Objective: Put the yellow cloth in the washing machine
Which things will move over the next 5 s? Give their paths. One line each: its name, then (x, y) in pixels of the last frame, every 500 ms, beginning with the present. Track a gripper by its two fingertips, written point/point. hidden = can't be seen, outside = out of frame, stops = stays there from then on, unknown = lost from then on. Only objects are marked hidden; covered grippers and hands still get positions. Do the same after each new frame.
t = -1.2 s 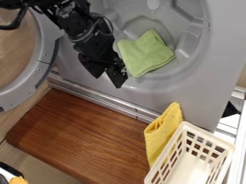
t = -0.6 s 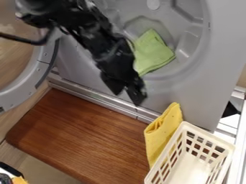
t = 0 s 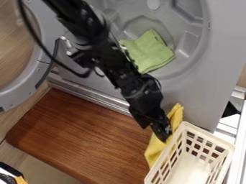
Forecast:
yellow cloth: (164, 136) (162, 138) (158, 137) (149, 104) (130, 53) (133, 38) (135, 44) (139, 47) (143, 50) (146, 53) (148, 54)
black robot gripper: (144, 128)/(165, 141) (151, 137)/(163, 144) (152, 136)/(158, 137) (136, 100)/(142, 101) (123, 58)/(130, 58) (128, 40)/(134, 41) (133, 46)/(139, 46) (135, 47)/(146, 50) (138, 48)/(153, 55) (138, 48)/(157, 58) (129, 44)/(149, 55)

